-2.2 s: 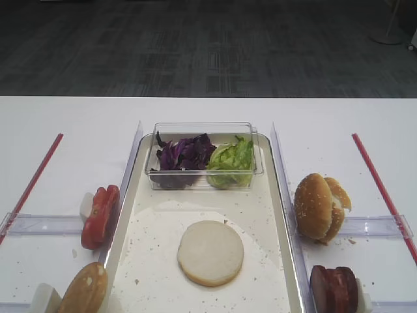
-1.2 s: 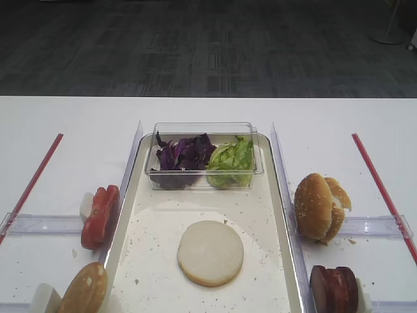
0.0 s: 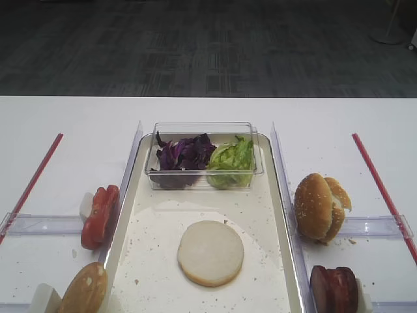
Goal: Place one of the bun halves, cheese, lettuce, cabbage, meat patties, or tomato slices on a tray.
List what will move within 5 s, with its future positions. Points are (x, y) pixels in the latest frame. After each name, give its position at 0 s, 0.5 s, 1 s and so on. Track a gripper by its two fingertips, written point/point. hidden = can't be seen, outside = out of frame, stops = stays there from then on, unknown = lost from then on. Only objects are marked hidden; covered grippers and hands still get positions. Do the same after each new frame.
robot's right gripper: outside (411, 207)/outside (365, 150)/(411, 150) (352, 141)/(395, 141) (328, 133)/(369, 134) (273, 141)/(311, 138) (234, 150)/(272, 144) (215, 152)/(252, 144) (222, 154)/(248, 146) (224, 156)/(247, 148) (223, 156)/(245, 148)

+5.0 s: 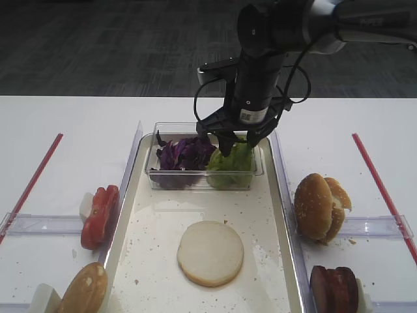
green lettuce leaf: (233, 156) (233, 157) (233, 159) (232, 156) (231, 148) (230, 132) (233, 120) (244, 135) (270, 174) (265, 194) (229, 213)
robot's right gripper: (223, 156)/(245, 148) (223, 163)/(241, 156) (221, 171)/(237, 165) (230, 167)/(234, 165) (224, 140)/(227, 139) (224, 119)/(226, 118) (227, 112)/(230, 112) (229, 116)/(232, 115) (269, 175)/(272, 174) (260, 179)/(263, 178) (210, 210)/(212, 209)

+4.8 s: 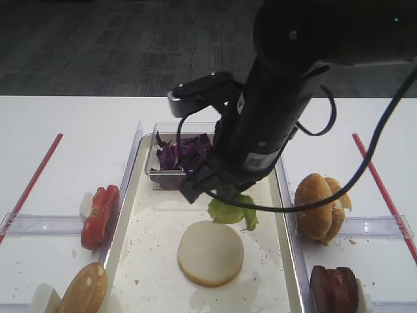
green lettuce leaf: (232, 211) (222, 220) (215, 231) (212, 245) (210, 250) stops
robot's right gripper: (220, 199)/(222, 197) (206, 212)/(208, 210) (200, 215)/(203, 213) (179, 230)/(214, 198) (179, 229)/(215, 197) (199, 207)/(234, 180) (284, 155)/(322, 143) (358, 135)/(400, 134) (368, 149)/(411, 150) (386, 214)/outside outside

